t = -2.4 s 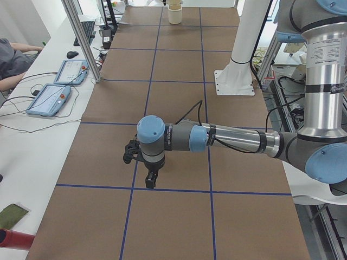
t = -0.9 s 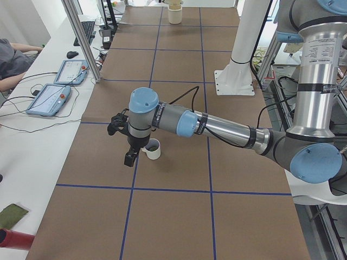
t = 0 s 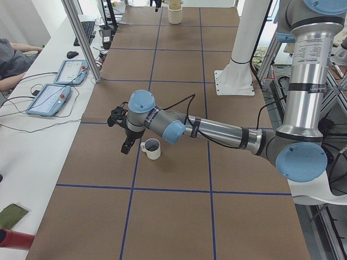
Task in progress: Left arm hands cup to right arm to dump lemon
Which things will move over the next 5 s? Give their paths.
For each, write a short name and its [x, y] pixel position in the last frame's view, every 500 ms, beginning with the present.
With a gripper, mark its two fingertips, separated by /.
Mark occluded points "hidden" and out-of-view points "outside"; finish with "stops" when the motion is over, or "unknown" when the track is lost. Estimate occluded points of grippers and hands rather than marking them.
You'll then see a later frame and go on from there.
white mug: [152, 149] [152, 149] [152, 149] [152, 149] [152, 145] [152, 138] [137, 112] [131, 91] [130, 75] [132, 65] [135, 57]
robot's left gripper: [126, 152]/[135, 136] [137, 151]/[144, 136] [143, 157]/[149, 142] [147, 156]/[150, 146] [149, 150]/[149, 150] [148, 139]/[149, 138] [136, 116]/[136, 115] [129, 92]/[129, 91] [132, 76]/[132, 75] [136, 65]/[136, 64] [138, 60]/[138, 60]
robot's right gripper: [157, 12]/[152, 7] [155, 17]/[150, 12] [155, 19]/[150, 14] [155, 19]/[150, 14] [155, 19]/[150, 14] [152, 19]/[147, 13] [148, 29]/[142, 21] [146, 41]/[140, 33] [146, 48]/[140, 39] [149, 55]/[143, 45] [150, 56]/[144, 46]

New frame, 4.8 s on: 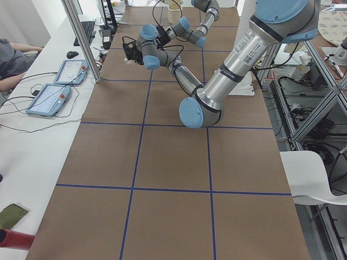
white mug: [133, 58] [137, 56] [141, 54] [145, 53] [149, 51] [150, 51] [150, 51] [151, 50] [151, 50] [151, 50] hidden
robot's left gripper: [137, 61]/[137, 61] [141, 59]/[141, 59] [145, 57]/[144, 57] [147, 56]/[147, 56] [151, 55]/[151, 55] [156, 54]/[155, 53] [156, 54]/[156, 53] [156, 54]/[156, 53] [156, 55]/[155, 50] [150, 58]/[147, 44] [143, 71]/[142, 57]
robot's right gripper: [150, 56]/[144, 46] [151, 57]/[145, 46] [152, 58]/[146, 47] [153, 58]/[147, 47] [153, 58]/[147, 47] [153, 58]/[147, 47] [153, 57]/[147, 47] [153, 57]/[147, 47] [153, 57]/[148, 47] [157, 55]/[151, 45] [154, 49]/[150, 41]

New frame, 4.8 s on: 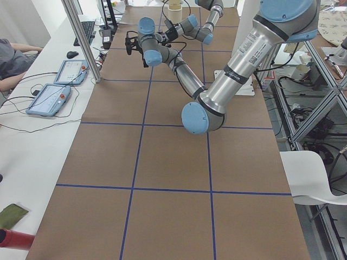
white mug: hidden hidden [148, 32] [155, 24] [163, 15] [169, 8] [172, 6] [173, 5] [173, 4] stops
robot's left gripper: [146, 65]/[144, 52] [137, 82]/[138, 69] [127, 103]/[133, 91] [120, 128]/[130, 116] [119, 135]/[130, 123] stops
robot's right gripper: [156, 51]/[151, 43] [150, 45]/[147, 38] [146, 41]/[144, 34] [152, 28]/[151, 23] [160, 20]/[160, 18] [169, 14]/[169, 14] [172, 10]/[172, 12] [171, 2]/[172, 8] outside/[172, 7] outside/[174, 3] outside/[174, 0]

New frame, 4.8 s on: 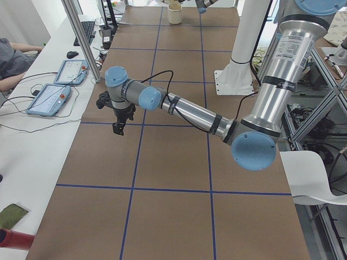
robot's left gripper: [122, 134]/[131, 121] [122, 134]/[131, 120] [121, 133]/[131, 120] [121, 133]/[131, 119] [121, 132]/[130, 119] [121, 132]/[130, 119] [121, 132]/[130, 118] [120, 132]/[130, 118] [120, 131]/[130, 117] [118, 122]/[127, 109] [120, 108]/[126, 95]
robot's right gripper: outside/[174, 1] outside outside outside outside outside outside outside outside outside [151, 9]/[148, 6]

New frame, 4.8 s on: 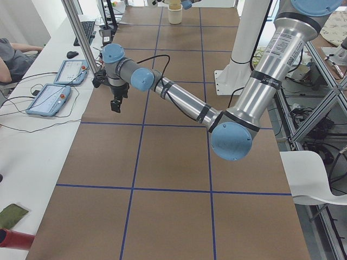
white mug: hidden hidden [140, 34] [137, 40] [132, 49] [134, 50] [135, 51] stops
robot's left gripper: [118, 113]/[126, 100] [123, 99]/[128, 86] [132, 83]/[133, 69] [138, 70]/[137, 57] [137, 61]/[134, 49] [139, 60]/[136, 47] [141, 57]/[140, 49] [142, 56]/[141, 51] stops
robot's right gripper: [154, 4]/[151, 2] [147, 23]/[144, 18] [142, 42]/[140, 35] [135, 53]/[133, 44] [135, 57]/[134, 48] [137, 58]/[136, 49] [138, 59]/[137, 50] stops

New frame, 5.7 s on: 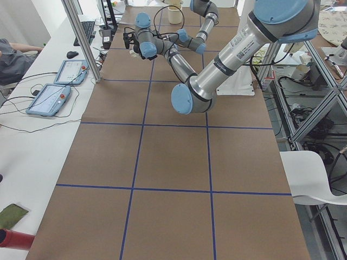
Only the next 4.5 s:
white mug: [137, 52] [137, 52] [137, 53] [137, 53] [136, 54] [136, 63] [137, 74] [137, 85] [143, 107] [150, 131]
robot's left gripper: [141, 55]/[141, 55] [140, 55]/[140, 55] [140, 55]/[140, 55] [140, 55]/[140, 55] [139, 57]/[139, 56] [139, 59]/[138, 58] [135, 67]/[135, 66] [135, 85]/[135, 84] [141, 116]/[142, 115] [147, 137]/[147, 137]
robot's right gripper: [143, 58]/[141, 48] [150, 62]/[148, 51] [160, 56]/[157, 47] [161, 52]/[158, 44] [152, 46]/[149, 39] [147, 38]/[146, 31] [147, 28]/[147, 23] [148, 15]/[148, 9] [150, 6]/[149, 1] [150, 3]/outside

